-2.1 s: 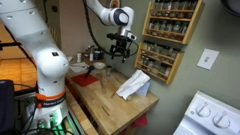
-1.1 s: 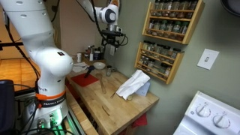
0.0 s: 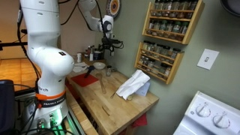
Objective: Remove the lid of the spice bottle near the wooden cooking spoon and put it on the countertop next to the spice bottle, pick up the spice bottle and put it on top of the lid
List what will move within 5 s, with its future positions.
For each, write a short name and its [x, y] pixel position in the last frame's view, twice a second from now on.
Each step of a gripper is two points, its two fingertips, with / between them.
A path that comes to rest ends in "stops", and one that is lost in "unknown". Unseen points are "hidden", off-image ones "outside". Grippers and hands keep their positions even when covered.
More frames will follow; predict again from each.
gripper: [110, 56]/[102, 56] [109, 60]/[101, 60] [112, 63]/[104, 63] [112, 65]/[104, 65] [113, 66]/[105, 66] [113, 66]/[105, 67] [113, 66]/[106, 67] [113, 67]/[107, 67] stops

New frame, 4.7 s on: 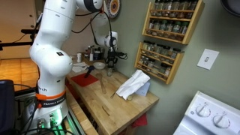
black spice bottle lid: [111, 67] [111, 66] [112, 65] [113, 67] [112, 71] [110, 74] [110, 77] [109, 79] stops
gripper: [113, 67]/[108, 67] [113, 67]/[109, 67] [115, 65]/[110, 66] [117, 66]/[112, 66] [114, 72]/[109, 72] [113, 74]/[108, 74] [113, 76]/[108, 76] [115, 76]/[107, 75] [117, 70]/[108, 70] [114, 66]/[106, 66] [113, 68]/[106, 68]

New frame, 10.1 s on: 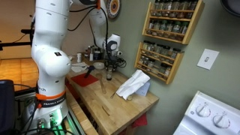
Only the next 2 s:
gripper: [112, 72]/[108, 71] [112, 72]/[108, 71] [113, 72]/[107, 71] [115, 71]/[106, 70] [114, 66]/[106, 64]

